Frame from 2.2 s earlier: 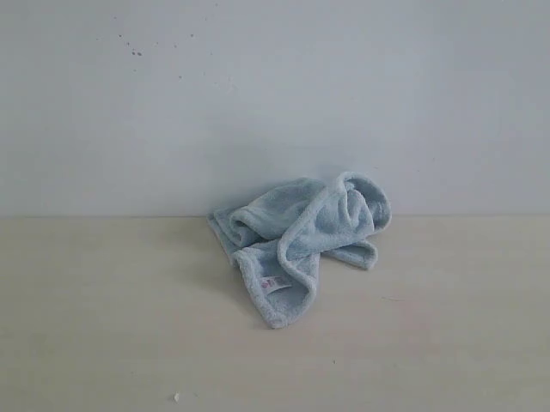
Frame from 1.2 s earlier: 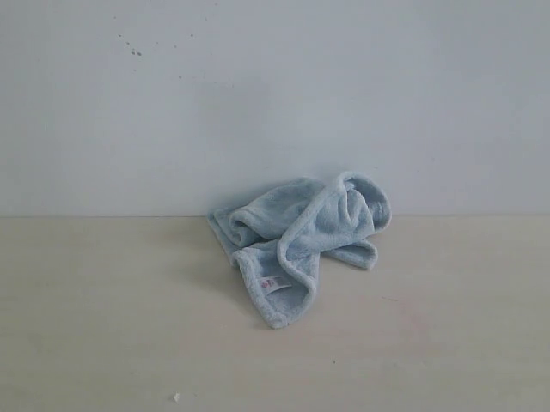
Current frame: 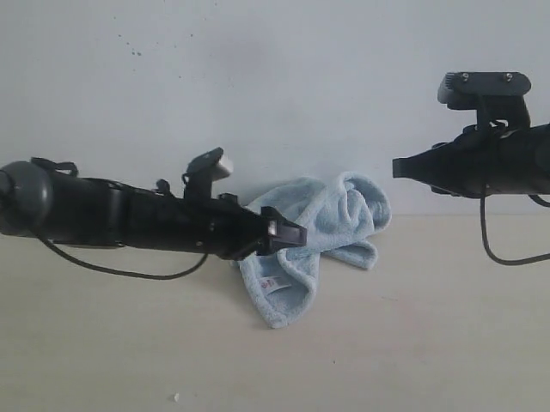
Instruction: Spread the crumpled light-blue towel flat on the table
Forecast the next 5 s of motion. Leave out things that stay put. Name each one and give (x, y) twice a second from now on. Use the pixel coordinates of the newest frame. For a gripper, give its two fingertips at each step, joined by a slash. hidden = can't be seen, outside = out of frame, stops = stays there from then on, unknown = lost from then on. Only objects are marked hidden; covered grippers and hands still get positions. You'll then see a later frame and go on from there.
light-blue towel: (298, 238) (298, 238) (298, 238) (298, 238) (298, 238) (299, 237) (300, 231) (306, 225) (246, 219) (182, 213) (168, 212)
robot's left gripper: (275, 239)/(306, 237) (270, 281)/(303, 287) (248, 228)/(282, 237) (254, 285)/(284, 302) (271, 300)/(302, 320) (267, 302)/(295, 325) (258, 300)/(261, 303) (241, 233)/(244, 236) (109, 93)/(114, 95) (65, 83)/(70, 85) (62, 81)/(67, 84)
robot's right gripper: (419, 172)/(438, 172) (419, 174)/(439, 173) (414, 185)/(434, 183) (413, 188)/(432, 186) (412, 188)/(432, 187) (411, 192)/(430, 190) (410, 193)/(430, 191) (406, 206)/(424, 203) (372, 261)/(407, 252) (317, 307)/(354, 297) (289, 306)/(322, 294)

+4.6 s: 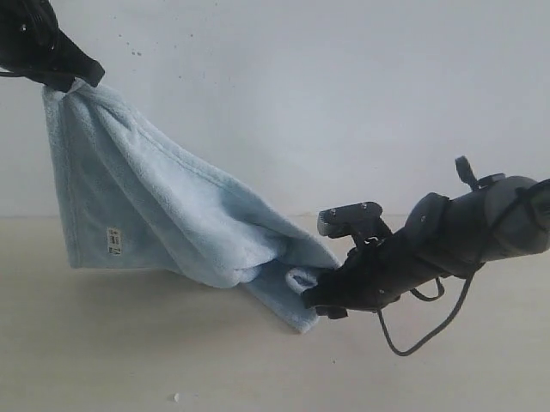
light-blue towel: (169, 212) (168, 211) (167, 211) (165, 212) (174, 217) (228, 207) (268, 211) (275, 256) (275, 298) (275, 319) (275, 335)
robot's left gripper: (62, 82)/(67, 85) (62, 81)/(67, 83) (63, 79)/(68, 81) (63, 79)/(68, 81) (55, 79)/(60, 81) (1, 15)/(7, 17) outside stops
robot's right gripper: (313, 307)/(350, 296) (289, 312)/(323, 299) (290, 322)/(324, 311) (288, 318)/(299, 315) (365, 288)/(366, 288) (510, 162)/(511, 161) outside outside stops

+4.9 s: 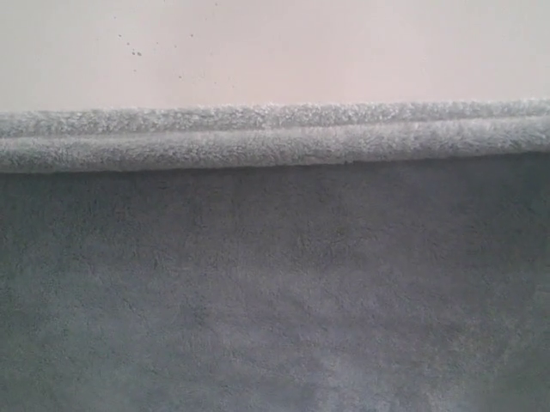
light-blue towel: (275, 330) (275, 352) (275, 368) (275, 361) (276, 349) (278, 340) (281, 341) stops
robot's left gripper: outside outside outside outside (1, 194)/(5, 199) (16, 235)/(20, 239) (43, 241)/(46, 244) (55, 212)/(95, 237) (13, 237)/(44, 249) (2, 315)/(28, 322) outside/(14, 379)
robot's right gripper: outside outside outside outside outside (548, 231)/(548, 230) (517, 231)/(517, 230) (480, 234)/(510, 210) (466, 206)/(485, 200) (545, 348)/(545, 348) (544, 343)/(545, 343)

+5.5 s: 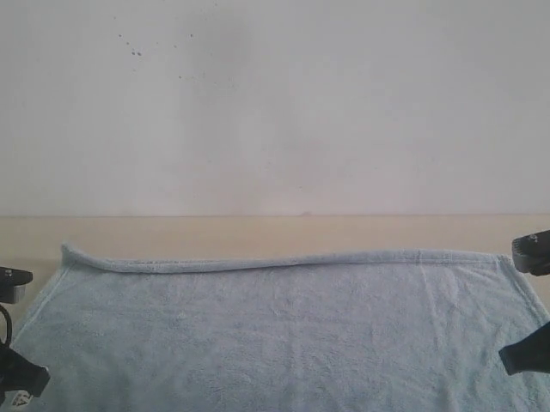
light-blue towel: (284, 342) (284, 342) (284, 342) (269, 350) (262, 354) (262, 354) (263, 354) (271, 357) (275, 358) stops
robot's left gripper: outside/(0, 402) (2, 395)/(5, 396) outside outside outside outside outside outside outside outside outside
robot's right gripper: outside outside outside (548, 361)/outside (539, 374)/(539, 374) outside outside outside outside outside (520, 281)/(521, 281)

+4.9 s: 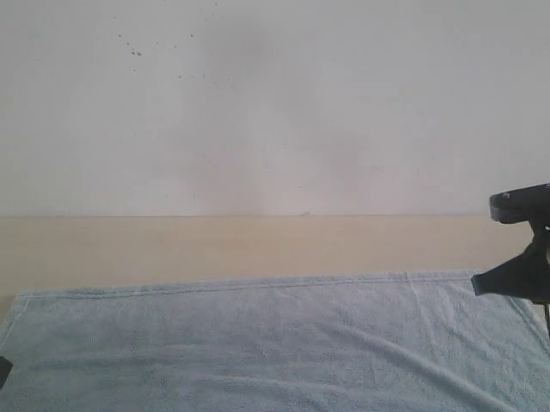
robot's right gripper: (529, 290)/(530, 290) (514, 277)/(515, 277) (498, 267)/(498, 267) (495, 280)/(495, 280) (496, 266)/(497, 266) (507, 212)/(508, 212) (536, 118)/(536, 118) (543, 115)/(543, 115) outside outside outside

